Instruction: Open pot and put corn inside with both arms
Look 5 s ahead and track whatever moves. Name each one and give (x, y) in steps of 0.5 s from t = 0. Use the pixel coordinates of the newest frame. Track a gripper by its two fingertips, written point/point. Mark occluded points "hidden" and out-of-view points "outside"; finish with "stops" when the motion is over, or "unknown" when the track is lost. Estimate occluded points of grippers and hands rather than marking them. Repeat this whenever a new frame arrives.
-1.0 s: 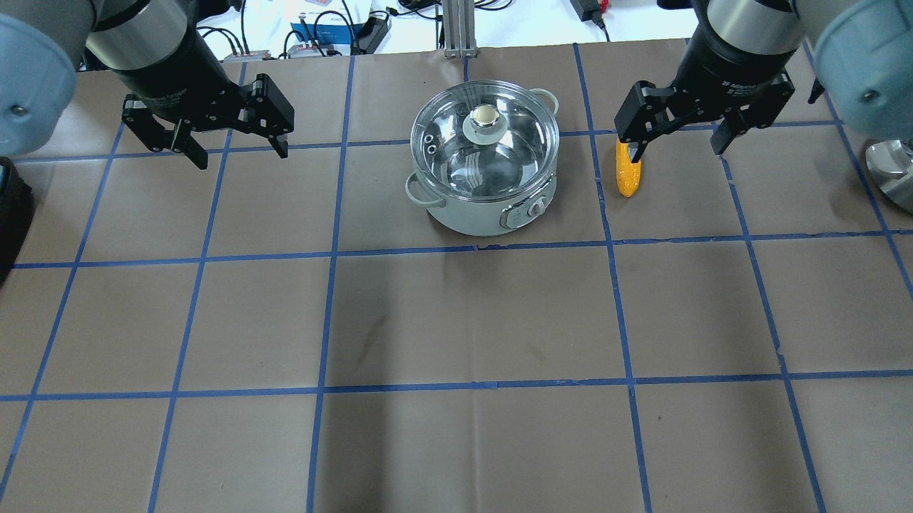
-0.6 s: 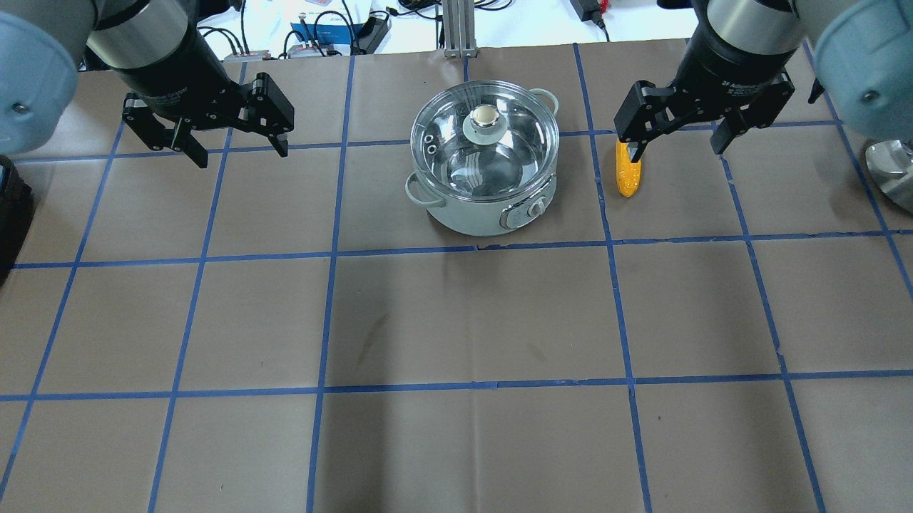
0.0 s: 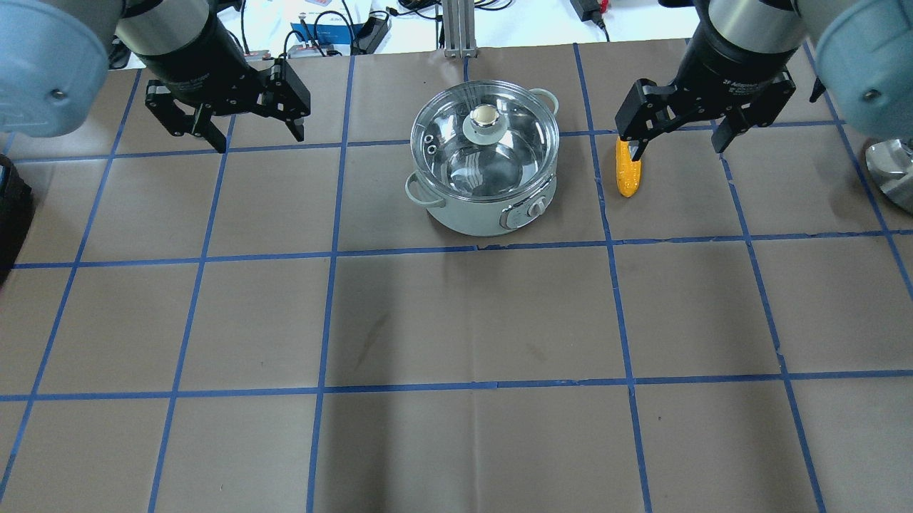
glass pot lid: (485, 138) (485, 138) (485, 138) (487, 138) (488, 137) (447, 124) (336, 111) (235, 152) (261, 190) (270, 198) (272, 201)
yellow corn cob: (628, 164) (628, 164) (628, 164) (628, 164) (628, 164) (630, 162) (636, 152) (641, 118) (522, 118) (490, 150) (478, 159)
robot's left gripper: (230, 146)/(301, 136) (350, 102)/(414, 94) (441, 114)/(499, 107) (459, 121)/(514, 115) (474, 122)/(503, 118) (454, 101)/(485, 98) (304, 83)/(336, 81) (208, 149)/(236, 146) (239, 173)/(263, 170) (227, 177)/(272, 171) (208, 176)/(267, 170)
robot's right gripper: (635, 153)/(712, 146) (638, 142)/(712, 135) (632, 137)/(693, 134) (612, 154)/(664, 151) (610, 166)/(657, 165) (611, 165)/(651, 165) (627, 152)/(646, 152) (608, 104)/(631, 103) (506, 117)/(528, 114) (471, 157)/(491, 153) (468, 162)/(494, 156)

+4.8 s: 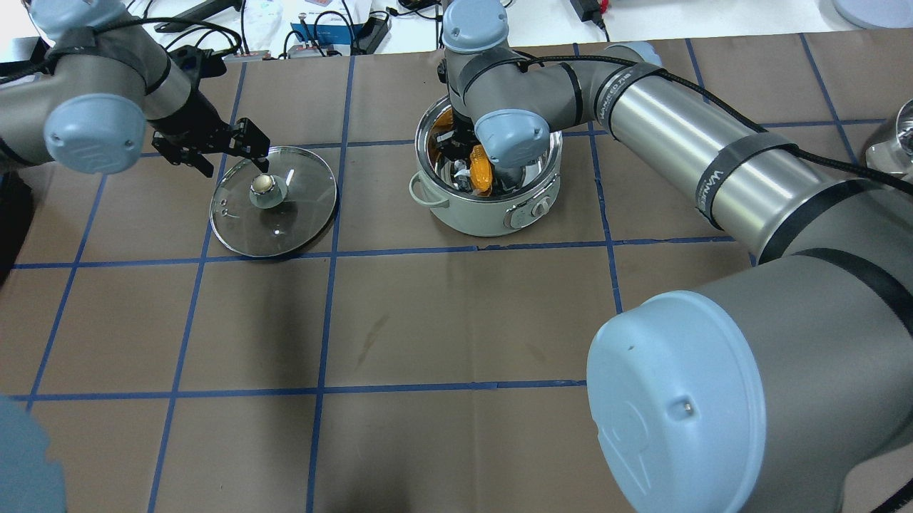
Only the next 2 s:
robot's left gripper: (212, 172)/(264, 167) (221, 195)/(290, 189) (232, 209)/(303, 205) (221, 208)/(292, 208) (221, 205)/(294, 205)
robot's right gripper: (471, 163)/(490, 159) (471, 143)/(517, 134) (570, 121)/(630, 114) (623, 157)/(690, 153) (622, 162)/(700, 157)

